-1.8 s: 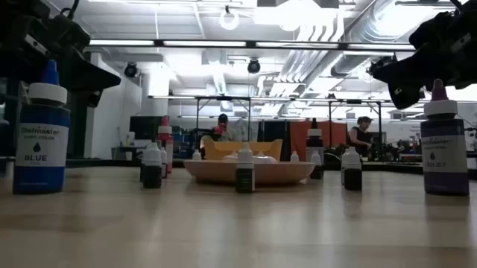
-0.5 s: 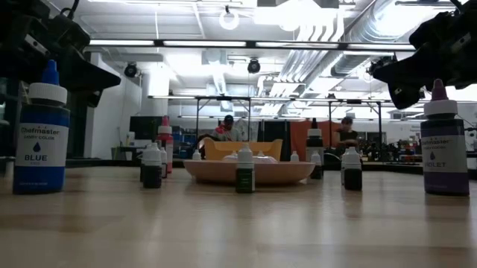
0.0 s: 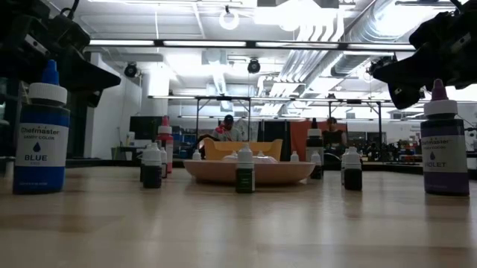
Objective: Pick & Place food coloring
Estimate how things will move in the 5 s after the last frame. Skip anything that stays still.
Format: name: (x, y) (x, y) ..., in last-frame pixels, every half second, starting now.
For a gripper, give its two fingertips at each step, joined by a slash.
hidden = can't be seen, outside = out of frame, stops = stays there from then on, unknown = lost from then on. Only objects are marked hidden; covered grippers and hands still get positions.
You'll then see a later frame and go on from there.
right gripper: (373, 75)/(372, 73) (373, 75)/(372, 73) (373, 75)/(372, 73) (373, 74)/(371, 72) (374, 63)/(373, 61) (380, 39)/(378, 37) (381, 21)/(379, 19) (363, 24)/(361, 22) (346, 27)/(343, 25) (346, 56)/(343, 55) (351, 91)/(347, 90)

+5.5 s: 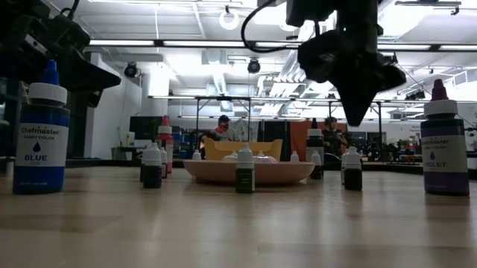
small white-capped food coloring bottle: (348, 167) (348, 167) (348, 167) (348, 167) (348, 167) (348, 167) (349, 167) (349, 167) (337, 142) (316, 105) (274, 65)
right gripper: (356, 127)/(352, 126) (358, 136)/(348, 136) (359, 146)/(343, 146) (361, 156)/(339, 156) (359, 159)/(338, 160) (356, 161)/(339, 161) (352, 161)/(343, 161) (351, 162)/(344, 162) (339, 134)/(333, 134) (319, 96)/(313, 97) (278, 61)/(272, 61)

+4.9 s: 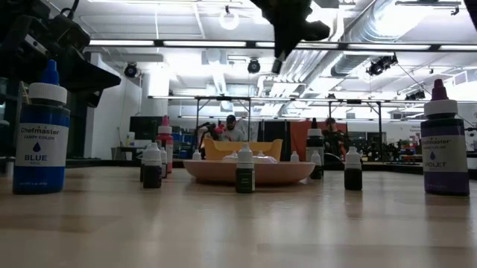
small white-capped food coloring bottle: (279, 61) (255, 82) (259, 117) (262, 147) hidden hidden hidden hidden hidden hidden hidden
right gripper: (282, 57)/(277, 57) (258, 77)/(253, 78) (261, 111)/(256, 112) (265, 142)/(260, 143) (269, 151)/(265, 151) (271, 151)/(265, 151) (272, 135)/(266, 135) (273, 120)/(267, 118) (283, 90)/(278, 89) (318, 51)/(315, 50) (382, 61)/(379, 61)

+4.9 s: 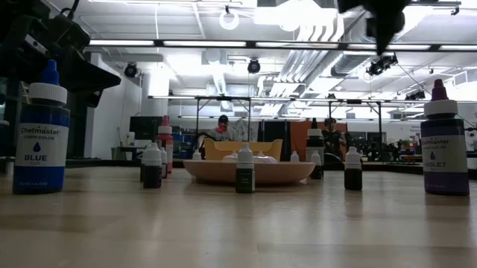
small white-capped food coloring bottle: (353, 170) (353, 170) (353, 170) (353, 170) (353, 170) (353, 170) (353, 170) (354, 169) (353, 164) (342, 132) (296, 76)
right gripper: (381, 54)/(379, 55) (386, 88)/(382, 87) (364, 109)/(360, 107) (361, 138)/(344, 143) (360, 150)/(342, 156) (359, 160)/(343, 162) (356, 161)/(344, 162) (355, 161)/(345, 162) (354, 156)/(346, 157) (343, 122)/(337, 123) (300, 68)/(295, 70)

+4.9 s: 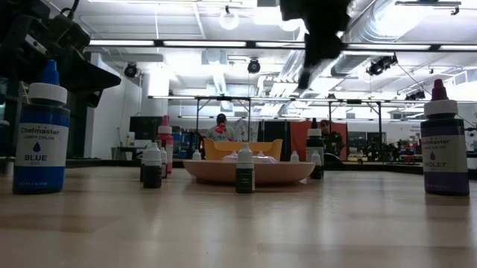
small white-capped food coloring bottle: (305, 75) (263, 78) (249, 104) (257, 128) (265, 139) hidden hidden hidden hidden hidden hidden
right gripper: (309, 67)/(304, 69) (265, 73)/(261, 74) (251, 99)/(247, 100) (259, 123)/(254, 124) (267, 136)/(262, 137) (269, 146)/(264, 145) (270, 150)/(266, 149) (267, 141)/(263, 140) (262, 126)/(258, 124) (283, 109)/(279, 108) (310, 92)/(307, 91)

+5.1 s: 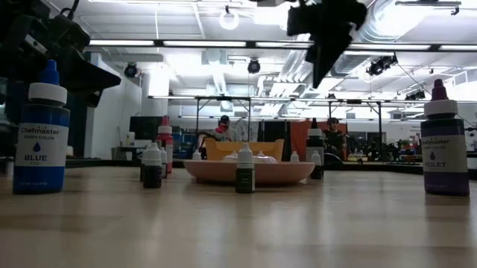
small white-capped food coloring bottle: (316, 165) (316, 165) (316, 165) (316, 165) (316, 165) (316, 165) (315, 165) (315, 165) (315, 157) (305, 121) (291, 86)
right gripper: (316, 89)/(313, 87) (336, 140)/(330, 138) (328, 149)/(323, 146) (320, 156)/(316, 154) (317, 160)/(313, 158) (317, 160)/(313, 158) (316, 160)/(313, 158) (315, 160)/(312, 158) (315, 152)/(312, 149) (306, 116)/(303, 114) (292, 82)/(289, 80)

